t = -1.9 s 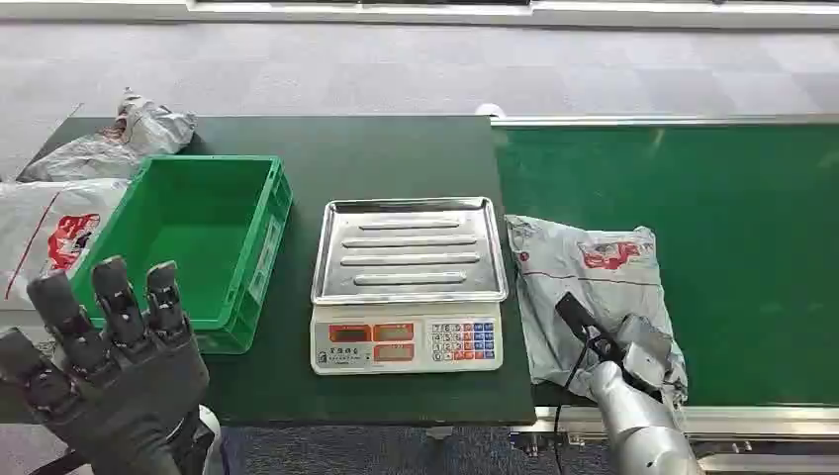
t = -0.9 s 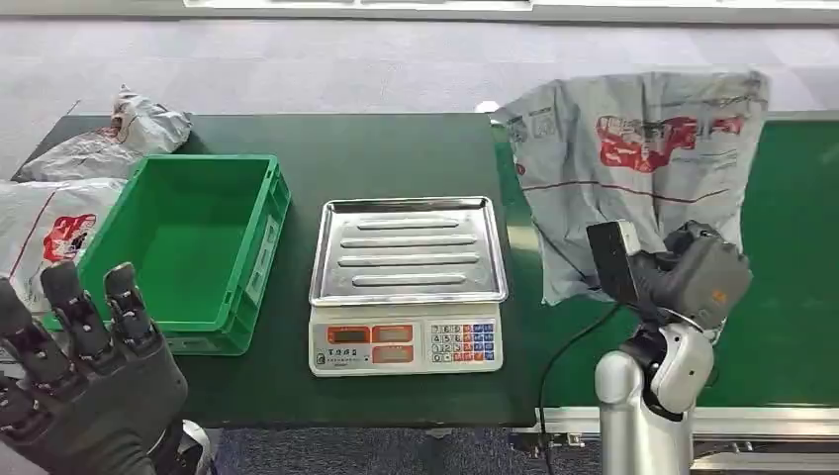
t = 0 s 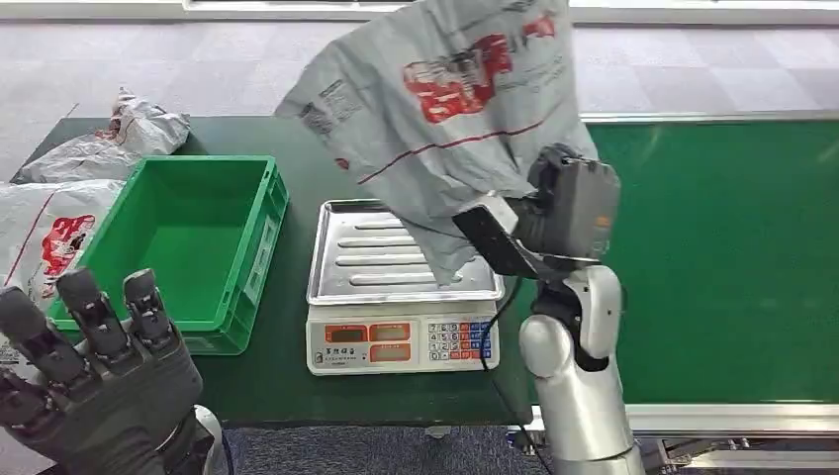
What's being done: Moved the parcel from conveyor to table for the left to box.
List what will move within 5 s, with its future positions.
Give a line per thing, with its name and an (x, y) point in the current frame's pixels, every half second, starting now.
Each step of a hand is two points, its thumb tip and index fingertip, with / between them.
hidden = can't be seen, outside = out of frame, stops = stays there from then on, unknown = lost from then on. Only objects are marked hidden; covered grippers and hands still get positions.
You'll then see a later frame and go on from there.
grey plastic mailer parcel with red print: (448, 138) (334, 171) (355, 232) (367, 269) (367, 269) (367, 269) (368, 271) (372, 277) (371, 284) stops
left robot hand: (165, 473)/(140, 277) (197, 472)/(178, 262) (202, 472)/(182, 261) (239, 444)/(209, 239) (335, 328)/(290, 190) (363, 286)/(362, 201) (378, 287)/(392, 224) (381, 283)/(395, 251) (378, 277)/(392, 258) (342, 234)/(335, 196) (350, 252)/(348, 197)
right robot hand: (531, 181)/(547, 154) (406, 178)/(418, 151) (396, 174)/(425, 129) (443, 165)/(514, 94) (733, 223)/(772, 257) (837, 212)/(837, 307) (761, 187)/(837, 248) (720, 179)/(837, 220) (701, 176)/(837, 203) (699, 177)/(837, 201) (687, 175)/(837, 188)

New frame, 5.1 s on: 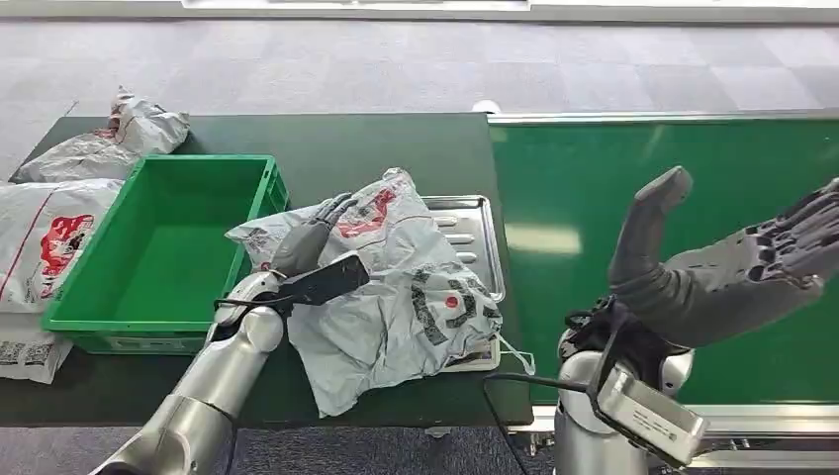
grey plastic mailer parcel with red print: (370, 286) (370, 286) (370, 291) (370, 304) (367, 309) (375, 313) (381, 316) (379, 320) (335, 285) (230, 190) (174, 181)
left robot hand: (354, 260)/(355, 201) (356, 260)/(364, 213) (354, 261)/(364, 232) (351, 269)/(358, 249) (347, 267)/(356, 246) (354, 281)/(374, 242) (362, 286)/(385, 256) (361, 281)/(372, 267) (322, 249)/(328, 235) (232, 170)/(226, 153) (183, 165)/(164, 146)

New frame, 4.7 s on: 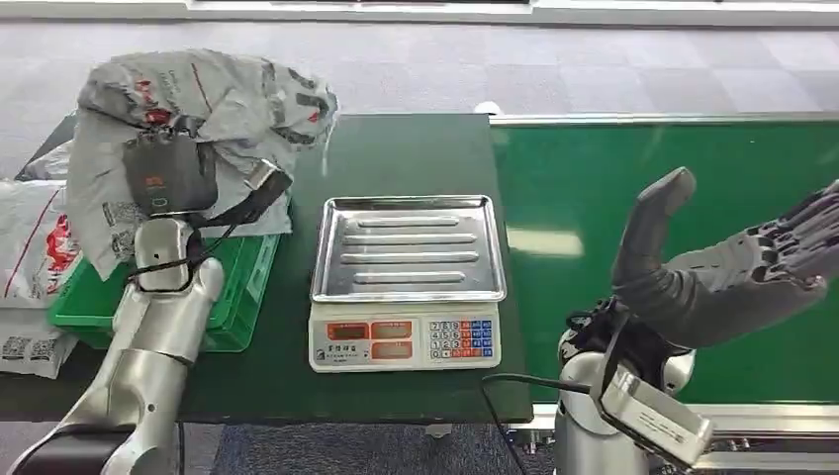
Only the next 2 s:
grey plastic mailer parcel with red print: (187, 152) (165, 200) (142, 232) (118, 240) (121, 240)
left robot hand: (197, 138)/(185, 121) (174, 183)/(150, 163) (132, 235)/(95, 211) (63, 299)/(13, 269) (46, 256)/(0, 236)

